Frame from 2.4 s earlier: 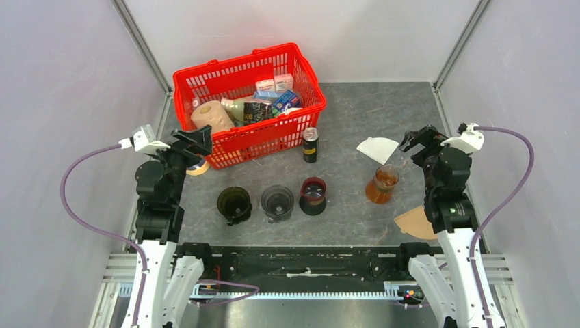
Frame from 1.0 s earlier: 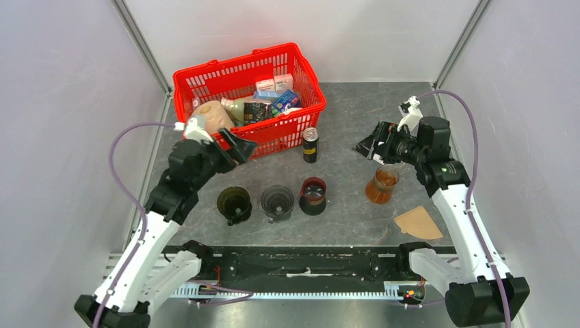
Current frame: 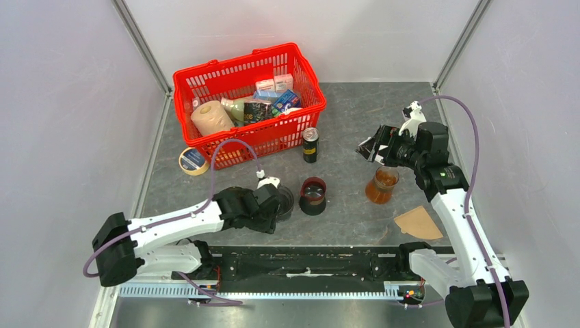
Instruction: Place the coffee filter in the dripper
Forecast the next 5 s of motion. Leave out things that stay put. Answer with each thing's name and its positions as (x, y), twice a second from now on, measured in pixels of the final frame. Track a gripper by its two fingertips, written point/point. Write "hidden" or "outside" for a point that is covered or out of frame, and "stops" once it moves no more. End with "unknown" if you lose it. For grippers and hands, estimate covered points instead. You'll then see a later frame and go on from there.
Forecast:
clear grey dripper: (277, 202) (277, 201) (277, 200) (276, 199) (273, 181) (281, 174) (301, 174) (311, 178) (314, 180) stops
robot's left gripper: (263, 225)/(274, 227) (265, 220)/(274, 223) (267, 217)/(273, 219) (269, 216)/(272, 217) (265, 202)/(268, 203) (271, 196)/(275, 197) (291, 195)/(294, 196) (297, 196)/(300, 198) (298, 197)/(301, 199) (298, 197)/(302, 200) (293, 193)/(310, 205)
robot's right gripper: (358, 149)/(378, 151) (361, 149)/(383, 151) (361, 149)/(383, 151) (361, 150)/(383, 151) (362, 150)/(384, 151) (365, 149)/(388, 152) stops

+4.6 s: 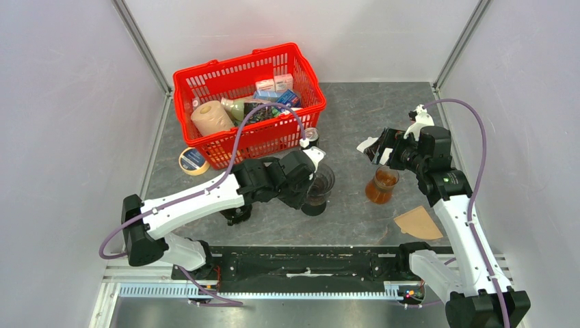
white paper coffee filter: (378, 150) (378, 150) (378, 150) (378, 150) (378, 150) (378, 150) (378, 150) (378, 150) (377, 150) (376, 143) (365, 127)
robot's left gripper: (298, 196)/(304, 200) (291, 192)/(311, 206) (278, 178)/(302, 192) (235, 147)/(264, 144) (222, 134)/(246, 122) (215, 139)/(239, 127) (214, 139)/(238, 127) (213, 140)/(237, 128) (210, 141)/(234, 128) (213, 141)/(237, 129) (240, 139)/(264, 135)
robot's right gripper: (366, 150)/(389, 154) (366, 150)/(389, 154) (366, 150)/(389, 154) (374, 150)/(398, 156) (382, 147)/(407, 156) (380, 132)/(404, 140) (378, 144)/(400, 150) (378, 149)/(398, 155) (380, 149)/(391, 153) (380, 150)/(381, 150) (375, 120)/(375, 121)

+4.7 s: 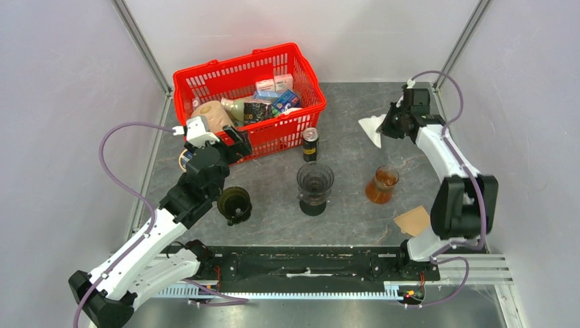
white paper coffee filter: (374, 129) (357, 125) (339, 153) (327, 171) (327, 169) (323, 160) (318, 151) (314, 143) stops
robot's left gripper: (220, 140)/(245, 131) (265, 134)/(288, 135) (294, 149)/(307, 157) (308, 163)/(313, 168) (317, 170)/(318, 172) (317, 165)/(317, 165) (305, 150)/(305, 150) (305, 149)/(305, 149) (305, 148)/(305, 148) (296, 146)/(310, 152) (299, 146)/(312, 152)
robot's right gripper: (378, 130)/(378, 131) (360, 126)/(360, 126) (330, 163)/(330, 162) (329, 167)/(329, 167) (329, 166)/(329, 166) (330, 161)/(344, 142) (327, 141)/(343, 138) (315, 141)/(320, 138) (317, 139)/(317, 139) (321, 143)/(321, 143) (321, 143)/(321, 143)

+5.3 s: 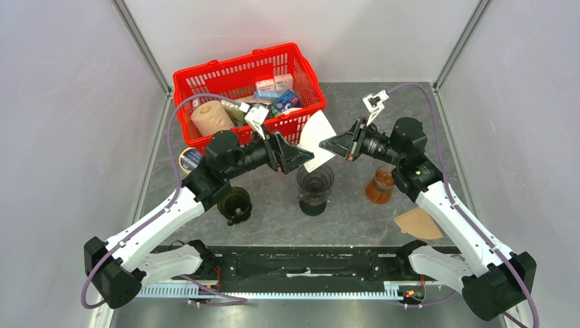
white paper coffee filter: (318, 140) (319, 141) (320, 141) (320, 140) (320, 139) (320, 138) (318, 138) (317, 138) (316, 140) (314, 148) (311, 166)
robot's left gripper: (300, 147)/(313, 154) (304, 148)/(316, 155) (306, 148)/(318, 154) (305, 146)/(318, 152) (308, 147)/(318, 152) (308, 148)/(318, 151) (306, 146)/(316, 150) (310, 149)/(319, 153) (311, 148)/(317, 151) (314, 149)/(314, 149) (307, 162)/(307, 162)
robot's right gripper: (321, 143)/(321, 143) (322, 143)/(322, 143) (321, 144)/(321, 144) (320, 144)/(320, 144) (322, 141)/(322, 141) (322, 142)/(322, 142) (321, 141)/(321, 141) (320, 142)/(320, 142) (319, 144)/(319, 144) (319, 147)/(320, 146) (331, 148)/(345, 138)

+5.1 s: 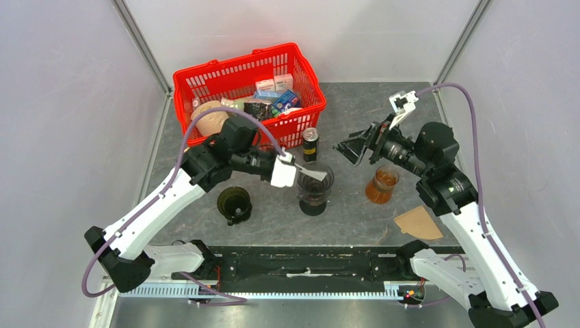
white paper coffee filter: (310, 171) (312, 169) (314, 165) (314, 161) (314, 161) (314, 161) (315, 160) (316, 158) (317, 158) (317, 164) (319, 170)
robot's left gripper: (302, 170)/(302, 170) (305, 167)/(305, 167) (308, 163)/(308, 163) (309, 164)/(309, 164) (309, 165)/(309, 165) (310, 165)/(310, 165) (311, 166)/(311, 166) (311, 167)/(311, 167) (308, 172)/(308, 172) (313, 171)/(306, 182) (304, 155)/(306, 187)
robot's right gripper: (333, 142)/(349, 135) (312, 152)/(323, 144) (308, 163)/(323, 152) (312, 163)/(328, 153) (309, 164)/(324, 154) (313, 164)/(326, 156) (315, 165)/(321, 162) (327, 155)/(327, 155) (332, 149)/(332, 149) (325, 155)/(325, 155) (325, 158)/(325, 158)

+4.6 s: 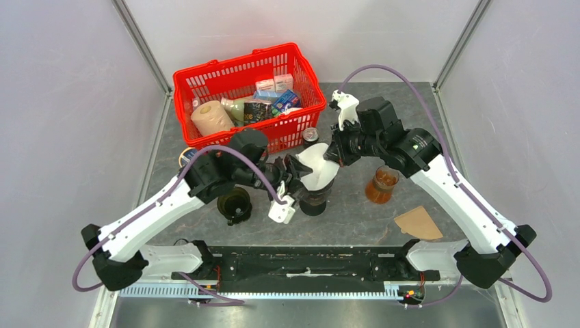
robot's left gripper: (312, 172)/(305, 186) (295, 139)/(306, 172) (246, 120)/(276, 121) (256, 128)/(284, 130) (267, 135)/(293, 140) (274, 142)/(300, 148) (277, 145)/(303, 152) (264, 143)/(291, 147) (246, 141)/(274, 141) (245, 138)/(272, 136) (245, 137)/(272, 135)
robot's right gripper: (325, 156)/(325, 156) (324, 159)/(324, 159) (322, 163)/(322, 163) (321, 166)/(321, 166) (316, 168)/(325, 162) (316, 168)/(331, 158) (320, 164)/(335, 154) (318, 159)/(325, 154) (314, 174)/(318, 170) (313, 178)/(317, 174) (311, 179)/(315, 176)

